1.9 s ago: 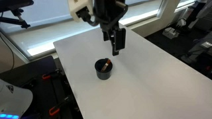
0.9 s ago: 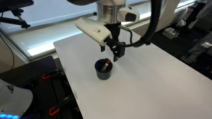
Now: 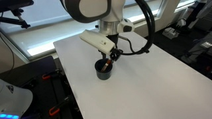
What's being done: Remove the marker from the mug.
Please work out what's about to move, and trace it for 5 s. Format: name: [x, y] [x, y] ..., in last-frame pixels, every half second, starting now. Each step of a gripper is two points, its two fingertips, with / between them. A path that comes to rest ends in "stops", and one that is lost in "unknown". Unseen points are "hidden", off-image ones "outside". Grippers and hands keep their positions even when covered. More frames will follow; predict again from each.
gripper: [112, 63]/[105, 59] [111, 62]/[105, 58] [112, 61]/[106, 57] [111, 62]/[105, 59] [111, 65]/[105, 61] [111, 67]/[106, 64] [111, 67]/[106, 64] [110, 66]/[107, 65] [110, 66]/[108, 65] [112, 62]/[110, 61] [112, 58]/[109, 56]

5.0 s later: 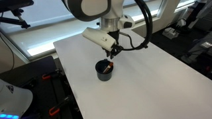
orange and white marker: [107, 69] [106, 67] [106, 68] [106, 68] [106, 68] [106, 68] [106, 68] [105, 67] [105, 67] [110, 62] [115, 52]
gripper: [112, 58]/[109, 56] [114, 61]/[104, 55] [112, 64]/[100, 55] [114, 62]/[103, 54] [114, 64]/[105, 57] [112, 64]/[105, 59] [111, 64]/[105, 60] [110, 64]/[106, 61] [109, 63]/[107, 61] [116, 56]/[113, 55] [121, 46]/[119, 44]

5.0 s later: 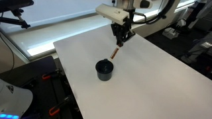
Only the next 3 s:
orange and white marker: [115, 52] [120, 51] [126, 53] [130, 57] [130, 64] [126, 66] [127, 71]
gripper: [121, 46]/[119, 44] [125, 44]/[123, 43] [133, 48]/[132, 47] [139, 55]/[138, 53] [139, 64]/[139, 62] [133, 67]/[133, 65] [133, 70]/[134, 64]

